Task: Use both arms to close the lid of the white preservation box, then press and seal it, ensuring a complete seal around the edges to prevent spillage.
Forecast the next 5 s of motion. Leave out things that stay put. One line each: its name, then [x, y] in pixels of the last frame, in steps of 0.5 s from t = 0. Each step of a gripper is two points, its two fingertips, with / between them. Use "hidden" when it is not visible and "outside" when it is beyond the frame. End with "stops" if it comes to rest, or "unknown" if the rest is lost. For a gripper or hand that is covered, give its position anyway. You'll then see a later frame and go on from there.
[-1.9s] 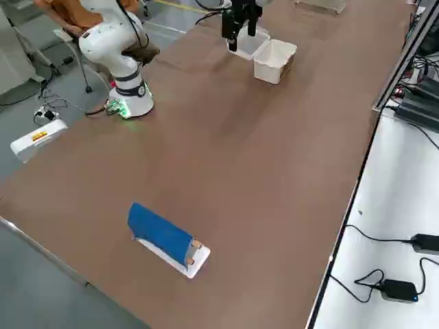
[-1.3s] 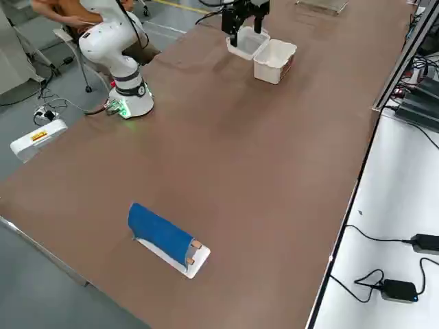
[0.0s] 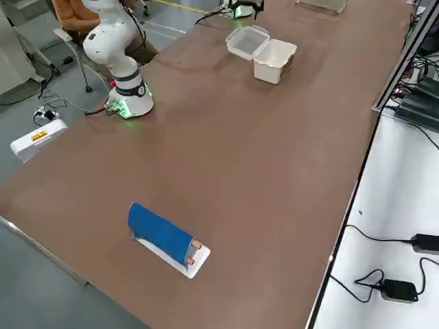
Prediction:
translucent white box lid: [248, 43] [248, 43] [248, 43] [248, 43] [248, 43] [248, 43] [248, 42] [249, 42] [255, 37] [260, 33] [263, 34]
left gripper: [235, 19]/[255, 19] [231, 24]/[250, 25] [228, 29]/[245, 31] [227, 33]/[241, 35] [232, 35]/[240, 36] [236, 37]/[239, 37] [237, 36]/[239, 36] [237, 34]/[239, 35] [249, 25]/[251, 26] [260, 16]/[262, 16] [267, 18]/[272, 20]

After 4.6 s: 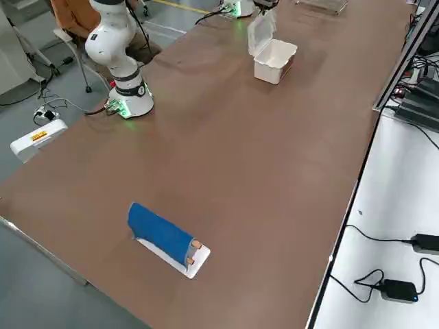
translucent white box lid: [261, 32] [264, 35] [266, 37] [273, 43] [277, 48] [277, 49] stops
left gripper: [262, 14]/[265, 14] [268, 19]/[273, 21] [275, 25]/[282, 28] [280, 28]/[289, 32] [282, 33]/[289, 36] [282, 40]/[287, 42] [282, 47]/[284, 48] stops
right gripper: outside outside outside outside outside outside [302, 25]/[304, 25] [297, 28]/[300, 29] [292, 33]/[294, 34] [288, 36]/[290, 37] [287, 38]/[289, 39]

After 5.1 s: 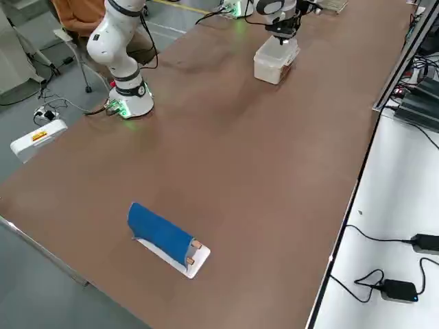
right gripper: [287, 38]/[289, 39] [286, 39]/[288, 39] [285, 39]/[287, 40] [285, 39]/[287, 40] [285, 40]/[287, 40] [285, 40]/[287, 40] [285, 40]/[287, 40] [286, 39]/[288, 39] [287, 38]/[289, 38] [288, 34]/[290, 35] [289, 27]/[291, 28]

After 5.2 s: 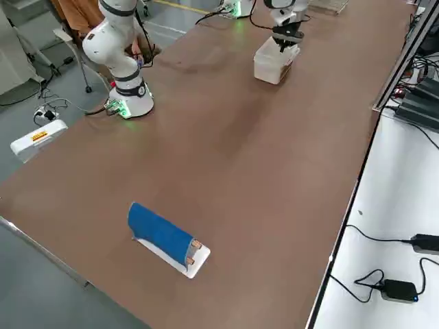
left gripper: [281, 51]/[283, 52] [273, 63]/[275, 64] [268, 68]/[271, 69] [267, 69]/[269, 69] [266, 68]/[268, 69] [265, 67]/[267, 68] [265, 66]/[267, 67] [265, 65]/[267, 66] [265, 65]/[267, 65] [265, 64]/[267, 65] [267, 62]/[269, 62]
right gripper: [289, 25]/[292, 25] [284, 36]/[286, 36] [280, 42]/[282, 43] [279, 44]/[281, 44] [278, 44]/[280, 45] [278, 45]/[280, 45] [278, 45]/[280, 45] [278, 45]/[280, 45] [278, 45]/[280, 45] [279, 44]/[281, 45] [286, 41]/[288, 42]

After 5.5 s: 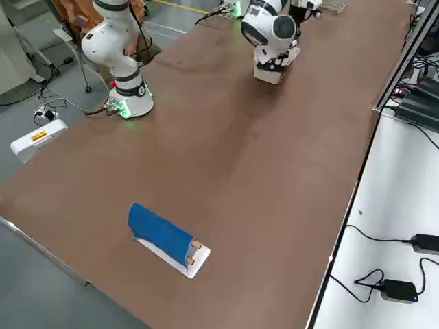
left gripper: [269, 60]/[271, 60] [279, 58]/[281, 59] [289, 57]/[291, 58] [296, 56]/[299, 57] [294, 56]/[296, 58] [292, 57]/[294, 59] stops

